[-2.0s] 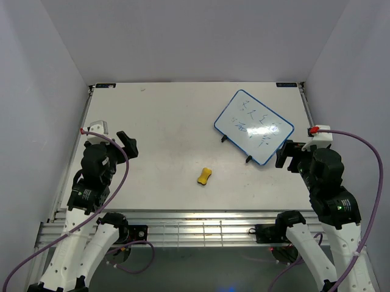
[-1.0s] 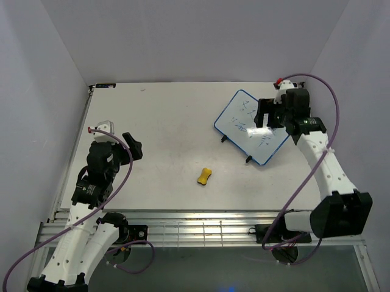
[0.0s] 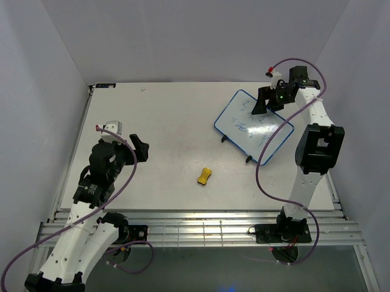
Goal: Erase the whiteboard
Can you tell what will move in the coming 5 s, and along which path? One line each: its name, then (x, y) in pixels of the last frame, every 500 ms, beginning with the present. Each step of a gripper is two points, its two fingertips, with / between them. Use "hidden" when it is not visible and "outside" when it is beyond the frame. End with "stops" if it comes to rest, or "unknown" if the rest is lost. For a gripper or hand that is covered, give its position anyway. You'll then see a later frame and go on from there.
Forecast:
blue-framed whiteboard: (254, 127) (254, 127) (253, 127) (253, 125) (256, 120) (251, 136) (251, 164) (250, 172) (249, 176) stops
robot's left gripper: (127, 146)/(147, 144) (129, 147)/(149, 146) (129, 147)/(149, 146) (128, 147)/(148, 145) (123, 148)/(143, 145) (116, 149)/(135, 142) (164, 162)/(183, 162) (193, 166)/(210, 174) (198, 166)/(211, 174) (199, 168)/(210, 174) (200, 171)/(207, 174)
robot's right gripper: (253, 113)/(264, 111) (254, 113)/(259, 112) (256, 112)/(258, 112) (256, 111)/(256, 111) (258, 101)/(258, 101) (254, 130)/(254, 130) (255, 153)/(256, 153) (253, 159)/(254, 159) (251, 163)/(252, 163) stops

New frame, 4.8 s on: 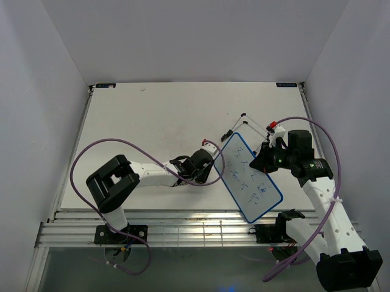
blue-framed whiteboard: (248, 177) (244, 175) (230, 177) (221, 178) (219, 177) (216, 178) (214, 179) (213, 179) (212, 179) (211, 175) (210, 173)
yellow bone-shaped eraser: (203, 176) (199, 166) (189, 156) (192, 150) (196, 150) (198, 150) (207, 156) (199, 148) (203, 151) (202, 157) (200, 155)
robot's left gripper: (201, 171)/(207, 174) (195, 169)/(201, 172) (180, 147)/(188, 149) (195, 150)/(201, 154) (193, 143)/(199, 147) (198, 145)/(203, 149) (209, 151)/(214, 156) (198, 142)/(203, 146) (206, 148)/(212, 152) (204, 156)/(209, 160) (192, 145)/(197, 148)
robot's right gripper: (250, 164)/(251, 164) (248, 163)/(249, 163) (230, 162)/(230, 162) (225, 162)/(226, 162) (222, 162)/(222, 161) (219, 162)/(219, 161) (217, 163)/(217, 163) (216, 164)/(217, 164) (216, 164)/(217, 164) (216, 161)/(216, 161) (215, 157)/(216, 157)

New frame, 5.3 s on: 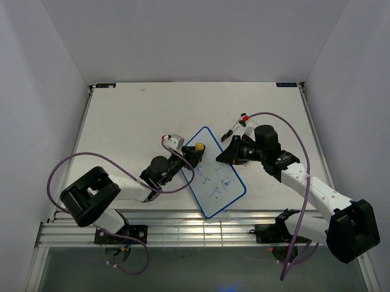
blue-framed whiteboard: (210, 172) (208, 178) (206, 175) (208, 178) (210, 182) (206, 176) (203, 170) stops
yellow bone-shaped eraser: (199, 152) (207, 165) (189, 147) (194, 150) (208, 165) (204, 176) (206, 175) (202, 167) (185, 155) (181, 155) (194, 165)
robot's left gripper: (198, 148)/(204, 151) (207, 161)/(212, 165) (187, 143)/(193, 144) (193, 145)/(198, 148) (208, 161)/(213, 165) (205, 175)/(210, 179) (207, 169)/(212, 172) (204, 165)/(209, 168) (177, 145)/(183, 146) (176, 146)/(182, 148) (197, 164)/(202, 168)
robot's right gripper: (216, 158)/(216, 158) (214, 162)/(214, 162) (213, 160)/(213, 160) (214, 163)/(214, 163) (213, 167)/(213, 167) (213, 161)/(214, 161) (210, 156)/(210, 156) (209, 156)/(210, 156) (210, 156)/(210, 156) (210, 159)/(211, 159) (208, 155)/(209, 155)

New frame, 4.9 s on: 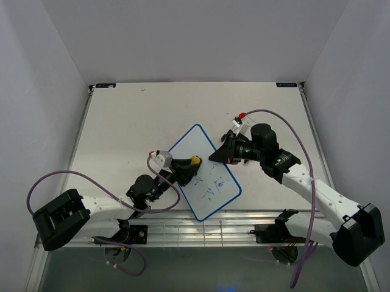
blue-framed whiteboard: (203, 173) (201, 158) (205, 154) (209, 158) (209, 151) (208, 145) (211, 149) (213, 152) (212, 152) (212, 161) (212, 165)
yellow bone-shaped eraser: (194, 165) (189, 165) (186, 152) (201, 165) (217, 182) (212, 182) (195, 166) (211, 177) (208, 170) (187, 148) (196, 164)
robot's left gripper: (195, 161)/(200, 165) (188, 159)/(193, 163) (185, 146)/(190, 149) (200, 159)/(205, 163) (222, 183)/(227, 189) (212, 177)/(218, 182) (191, 159)/(197, 162) (215, 175)/(220, 180) (205, 162)/(211, 166) (184, 142)/(190, 143) (195, 157)/(200, 161)
robot's right gripper: (208, 157)/(209, 157) (209, 145)/(210, 145) (214, 142)/(214, 142) (216, 146)/(216, 146) (217, 138)/(218, 138) (219, 133)/(220, 133) (222, 140)/(223, 140) (221, 141)/(222, 142) (221, 140)/(222, 140) (221, 148)/(222, 149) (220, 150)/(221, 150)

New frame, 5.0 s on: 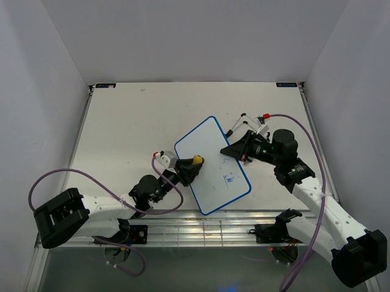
blue-framed whiteboard: (212, 165) (213, 162) (214, 160) (215, 158) (218, 160) (229, 157) (231, 161) (226, 170) (227, 175) (227, 175) (214, 156)
yellow bone-shaped eraser: (197, 165) (210, 183) (217, 186) (202, 178) (179, 162) (180, 170) (180, 171) (180, 171) hidden hidden hidden
robot's left gripper: (196, 160)/(202, 164) (210, 178)/(216, 184) (219, 183)/(224, 189) (202, 172)/(208, 176) (176, 157)/(182, 157) (171, 167)/(183, 165) (167, 162)/(186, 159) (185, 136)/(192, 146) (196, 155)/(192, 172) (199, 168)/(199, 168) (196, 153)/(196, 153)
robot's right gripper: (220, 150)/(221, 150) (221, 146)/(222, 147) (222, 144)/(223, 145) (224, 144)/(225, 144) (224, 145)/(224, 145) (232, 144)/(233, 144) (234, 146)/(235, 146) (232, 153)/(233, 153) (232, 161)/(232, 160) (232, 162)/(232, 161) (233, 146)/(245, 135)

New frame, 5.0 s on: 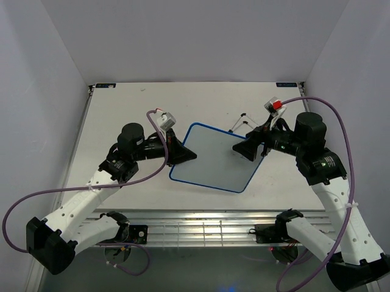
blue-framed whiteboard: (218, 158) (159, 134) (138, 134) (135, 137) (138, 137) (142, 139) (172, 154) (186, 172) (186, 175) stops
yellow bone-shaped eraser: hidden (180, 171) (180, 171) (180, 171) (180, 171) (183, 171) (198, 168) (177, 165) (190, 160) (190, 160) (202, 163)
robot's left gripper: (196, 153)/(196, 153) (150, 133)/(150, 133) (131, 135)/(131, 135) (130, 140)/(130, 139) (132, 140)/(132, 140) (135, 140)/(135, 140) (158, 154)/(158, 154) (168, 168)/(168, 168) (169, 171)/(169, 171) stops
robot's right gripper: (233, 146)/(245, 135) (213, 154)/(227, 147) (180, 170)/(198, 170) (173, 167)/(191, 168) (178, 170)/(189, 170) (181, 170)/(188, 170) (197, 169)/(203, 166) (175, 166)/(179, 162) (190, 159)/(194, 156) (187, 161)/(192, 159) (199, 164)/(203, 163)

